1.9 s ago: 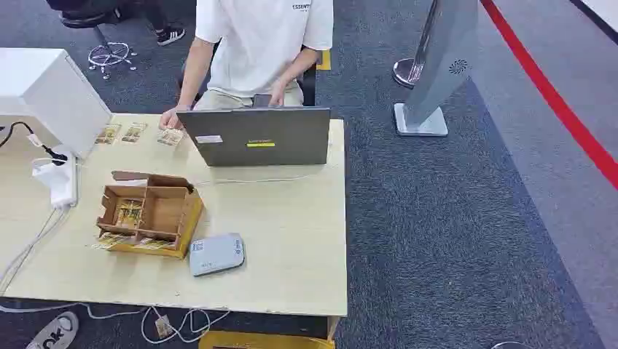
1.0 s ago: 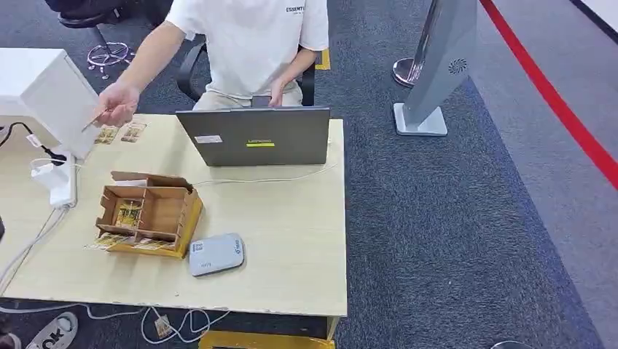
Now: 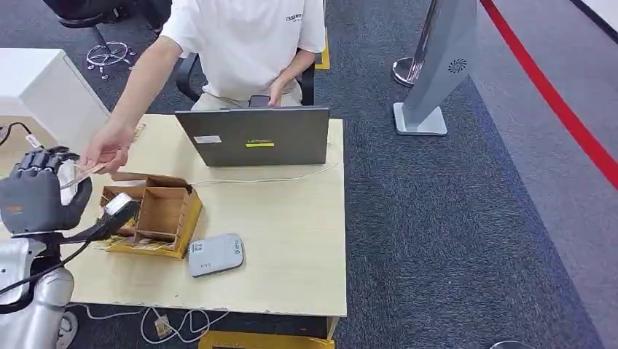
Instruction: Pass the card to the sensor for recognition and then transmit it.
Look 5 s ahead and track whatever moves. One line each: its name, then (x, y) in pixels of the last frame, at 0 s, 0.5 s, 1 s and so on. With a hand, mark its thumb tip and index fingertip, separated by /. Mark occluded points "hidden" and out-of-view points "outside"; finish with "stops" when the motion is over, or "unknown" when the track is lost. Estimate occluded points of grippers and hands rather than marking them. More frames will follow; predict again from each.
yellow printed card: (84, 175) (114, 178) (131, 179) hidden hidden (192, 242) (185, 216) (155, 176) (121, 151) (174, 141) (181, 144)
human hand on the left: (89, 165)/(95, 171) (141, 146)/(141, 152) (174, 136)/(169, 142) (176, 138)/(171, 143) (178, 139)/(173, 145) (178, 140)/(173, 145) (168, 139)/(168, 144) (138, 134)/(148, 152) (113, 141)/(120, 156) (158, 134)/(168, 137) (165, 139)/(174, 140)
robot hand: (86, 176)/(75, 157) (117, 181)/(113, 166) (149, 193)/(149, 180) (182, 219)/(184, 205) (199, 236)/(202, 222) (193, 240)/(196, 227) (184, 219)/(187, 205) (154, 182)/(155, 168) (118, 160)/(115, 142) (144, 186)/(133, 131) (182, 249)/(187, 194)

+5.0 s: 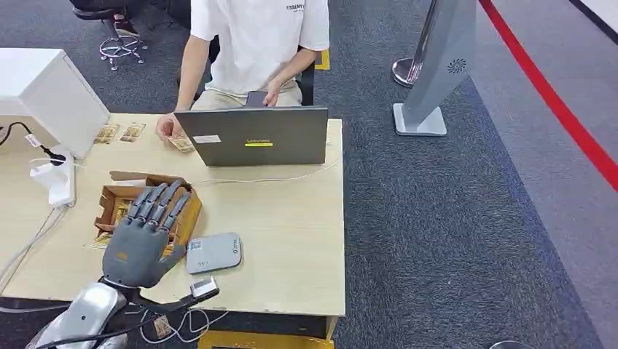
yellow printed card: (181, 144) (182, 143) (182, 143) (182, 144) (182, 144) (182, 144) (182, 145) (184, 143) (187, 143) (190, 143) (193, 143)
yellow printed card: hidden (153, 244) (153, 244) (153, 244) (153, 244) (153, 244) (153, 244) (149, 246) (140, 196) (130, 133) (121, 70)
human hand on the left: (165, 139)/(174, 140) (167, 140)/(175, 140) (168, 141)/(176, 140) (169, 141)/(176, 140) (168, 141)/(175, 140) (168, 141)/(175, 140) (166, 139)/(172, 141) (168, 139)/(174, 139) (155, 120)/(160, 125) (138, 97)/(141, 108) (120, 74)/(123, 91)
robot hand: (182, 249)/(187, 194) (166, 269)/(179, 212) (152, 272)/(165, 215) (140, 264)/(147, 207) (142, 259)/(146, 202) (147, 256)/(149, 200) (149, 255)/(149, 217) (147, 251)/(149, 235) (140, 201)/(141, 187) (131, 138)/(132, 123) (122, 76)/(123, 58)

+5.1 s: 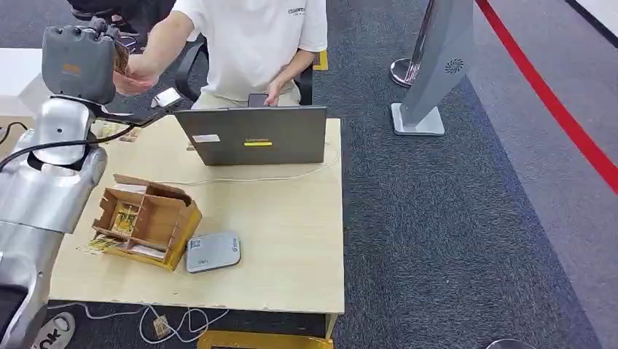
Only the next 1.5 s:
yellow printed card: (194, 143) (189, 145) (184, 147) (182, 148)
yellow printed card: (119, 57) (122, 104) (125, 152) (127, 180)
yellow cardboard organizer box: (147, 223) (140, 226) (134, 230) (130, 232)
human hand on the left: (117, 69)/(119, 88) (118, 108)/(112, 125) (119, 146)/(105, 162) (120, 169)/(100, 184)
human hand on the right: (266, 103)/(271, 108) (260, 104)/(267, 108) (255, 105)/(262, 109) (252, 106)/(259, 109)

